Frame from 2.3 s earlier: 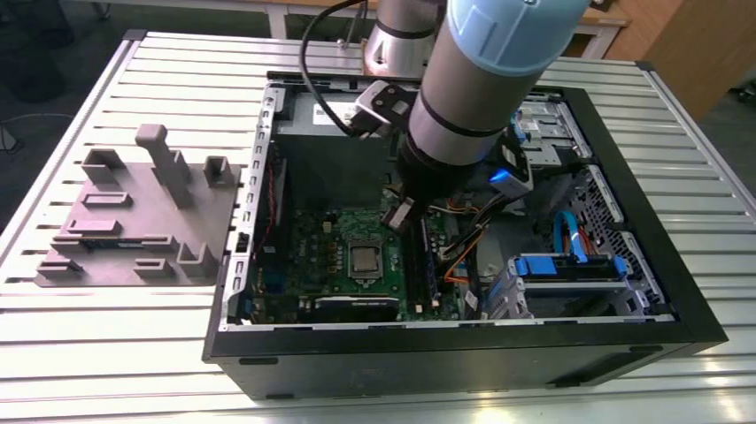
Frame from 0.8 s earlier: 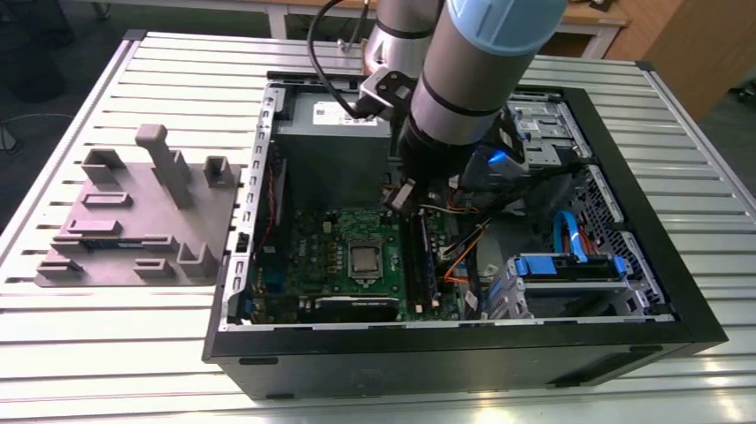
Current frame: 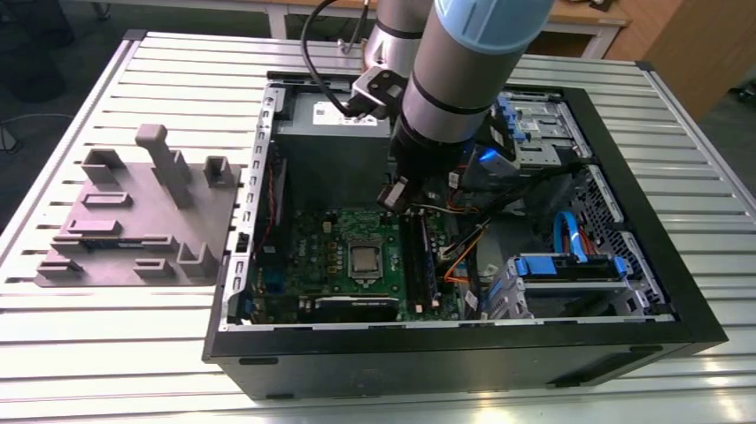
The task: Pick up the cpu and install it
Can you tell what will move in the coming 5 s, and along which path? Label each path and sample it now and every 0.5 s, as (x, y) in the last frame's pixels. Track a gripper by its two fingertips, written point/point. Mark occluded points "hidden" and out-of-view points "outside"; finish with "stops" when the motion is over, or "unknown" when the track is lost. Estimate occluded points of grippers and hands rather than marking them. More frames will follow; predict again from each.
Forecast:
gripper: (403, 207)/(403, 207) (402, 209)/(402, 209) (400, 212)/(400, 212) (400, 218)/(400, 218) (399, 221)/(399, 221) (397, 222)/(397, 222) (396, 225)/(396, 225) (396, 229)/(396, 229) stops

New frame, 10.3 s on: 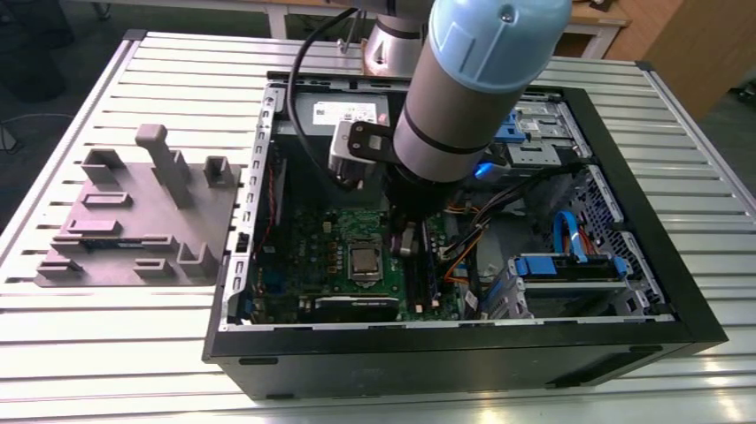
gripper: (395, 243)/(395, 243) (395, 246)/(395, 246) (394, 249)/(394, 249) (394, 253)/(394, 254) (394, 258)/(394, 258) (393, 261)/(393, 261) (392, 264)/(392, 264) (392, 266)/(392, 266) stops

